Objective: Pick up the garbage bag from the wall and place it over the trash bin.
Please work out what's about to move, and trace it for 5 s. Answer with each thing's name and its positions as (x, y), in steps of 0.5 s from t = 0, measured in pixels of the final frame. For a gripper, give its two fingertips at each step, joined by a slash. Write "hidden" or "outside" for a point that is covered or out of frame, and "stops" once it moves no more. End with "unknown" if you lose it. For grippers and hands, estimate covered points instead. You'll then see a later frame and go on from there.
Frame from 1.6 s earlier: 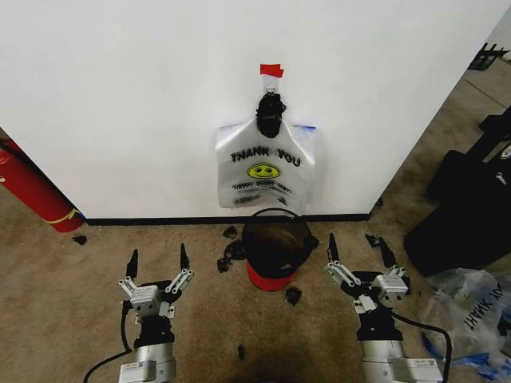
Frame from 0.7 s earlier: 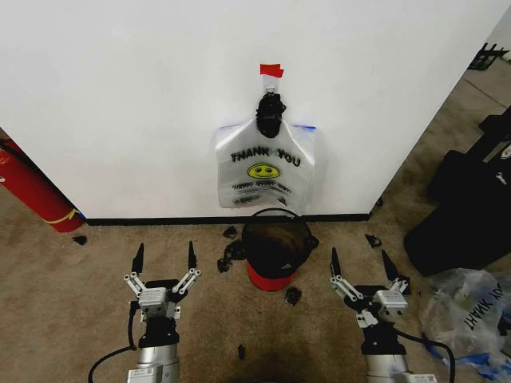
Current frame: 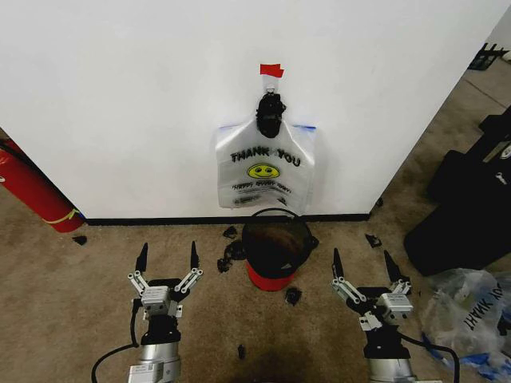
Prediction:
robot's left gripper: (148, 244)/(192, 243) (148, 246)/(192, 243) (147, 246)/(191, 243) (147, 246)/(191, 243) (150, 245)/(193, 244) (147, 248)/(189, 245) (140, 249)/(183, 246) stops
robot's right gripper: (381, 253)/(339, 252) (377, 252)/(334, 253) (375, 251)/(332, 254) (370, 245)/(330, 248) (347, 206)/(318, 210) (319, 173)/(295, 175) (293, 157)/(270, 158) (286, 139)/(263, 138) (282, 133)/(260, 132) (277, 129)/(262, 127) (271, 127)/(269, 127)

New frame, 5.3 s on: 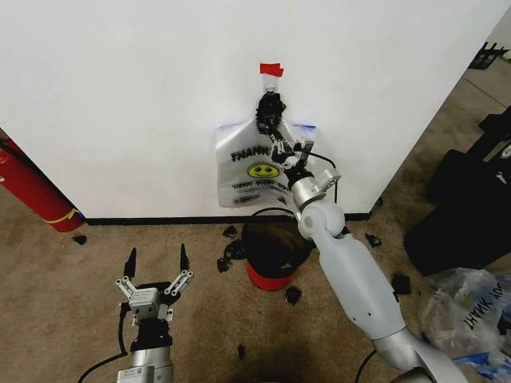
translucent plastic bag with blue handles: (266, 165) (266, 164) (267, 163) (267, 162) (272, 163) (276, 164) (284, 173) (286, 183) (287, 193) (281, 203) (284, 197)
robot's left gripper: (136, 249)/(181, 245) (137, 248)/(183, 244) (138, 246)/(184, 243) (142, 246)/(188, 243) (147, 246)/(192, 244) (149, 246)/(193, 244) stops
robot's right gripper: (271, 127)/(271, 127) (277, 140)/(277, 140) (282, 159)/(282, 159) (287, 170)/(287, 170) (294, 189)/(294, 189) (300, 203)/(300, 203) (302, 220)/(302, 220) (303, 232)/(302, 232) (300, 253)/(300, 253) (302, 265)/(302, 265) (301, 273)/(301, 273)

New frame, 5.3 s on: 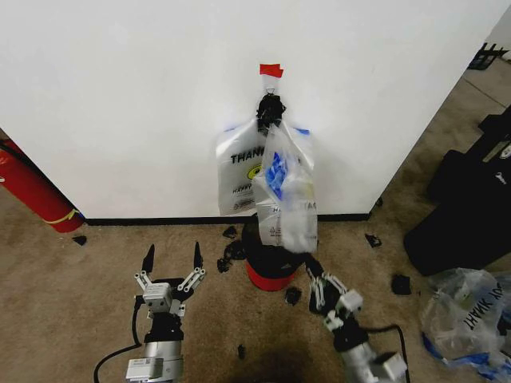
translucent plastic bag with blue handles: (285, 194) (287, 189) (290, 185) (284, 180) (272, 176) stops
robot's left gripper: (154, 246)/(196, 243) (170, 232)/(211, 234) (214, 206)/(250, 215) (216, 208)/(251, 214) (221, 214)/(256, 219) (206, 211)/(241, 214) (202, 211)/(238, 214) (200, 213)/(236, 216) (199, 214)/(235, 216) (200, 211)/(237, 213) (234, 206)/(268, 210)
robot's right gripper: (306, 257)/(306, 257) (313, 220)/(313, 220) (327, 217)/(327, 217) (322, 231)/(309, 237) (315, 212)/(287, 224) (286, 193)/(259, 202) (278, 180)/(251, 189) (269, 175)/(254, 180) (264, 176)/(264, 176) (288, 169)/(288, 169) (300, 178)/(300, 178)

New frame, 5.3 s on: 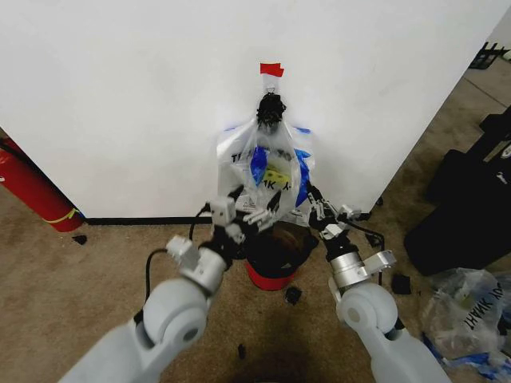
translucent plastic bag with blue handles: (274, 174) (286, 177) (293, 177) (295, 176) (296, 176) (297, 175) (291, 174) (283, 174) (283, 187) (282, 194) (279, 207)
robot's left gripper: (244, 186)/(278, 191) (266, 164)/(299, 179) (272, 159)/(300, 176) (259, 160)/(287, 175) (267, 165)/(284, 173) (275, 173)/(275, 173) (257, 163)/(257, 164) (231, 169)/(231, 169) (228, 199)/(228, 199) (225, 210)/(225, 210) (226, 211)/(226, 211)
robot's right gripper: (309, 184)/(309, 184) (330, 184)/(330, 184) (338, 183)/(338, 183) (340, 180)/(340, 180) (340, 180)/(340, 180) (342, 179)/(342, 179) (348, 178)/(348, 178) (350, 182)/(350, 181) (350, 195)/(350, 195) (347, 209)/(347, 209) (348, 206)/(348, 206)

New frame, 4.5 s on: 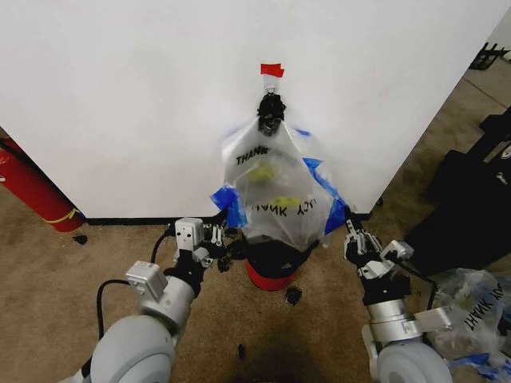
translucent plastic bag with blue handles: (282, 194) (279, 207) (277, 219) (278, 230) (281, 239) (282, 244) stops
robot's left gripper: (225, 210)/(225, 210) (226, 211)/(226, 211) (229, 223)/(229, 223) (228, 235)/(229, 235) (234, 249)/(234, 249) (236, 260)/(236, 260) (241, 252)/(241, 252) (224, 256)/(237, 254) (207, 269)/(238, 265) (205, 280)/(239, 274) (233, 289)/(263, 278)
robot's right gripper: (347, 209)/(347, 209) (348, 206)/(348, 206) (331, 224)/(331, 224) (337, 237)/(337, 237) (334, 247)/(334, 247) (339, 257)/(339, 257) (337, 250)/(337, 250) (340, 250)/(334, 248) (339, 253)/(320, 245) (331, 250)/(323, 247) (332, 246)/(331, 246)

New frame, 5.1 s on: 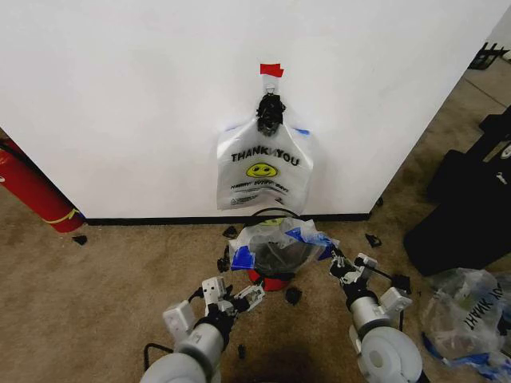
translucent plastic bag with blue handles: (281, 246) (282, 246) (282, 246) (283, 246) (284, 248) (286, 252) (287, 253) (286, 252) (285, 254) stops
robot's left gripper: (233, 286)/(263, 276) (237, 283)/(264, 273) (238, 276)/(258, 263) (244, 269)/(251, 264) (248, 270)/(248, 270) (257, 280)/(258, 280) (259, 278)/(259, 278) (257, 280)/(258, 279) (246, 294)/(264, 288) (216, 281)/(250, 280) (212, 263)/(248, 264)
robot's right gripper: (332, 245)/(332, 245) (332, 243)/(332, 243) (335, 243)/(335, 243) (336, 243)/(336, 243) (341, 249)/(341, 249) (346, 261)/(346, 260) (346, 257)/(346, 257) (343, 255)/(343, 255) (351, 262)/(339, 258) (368, 268)/(338, 272) (347, 263)/(327, 283)

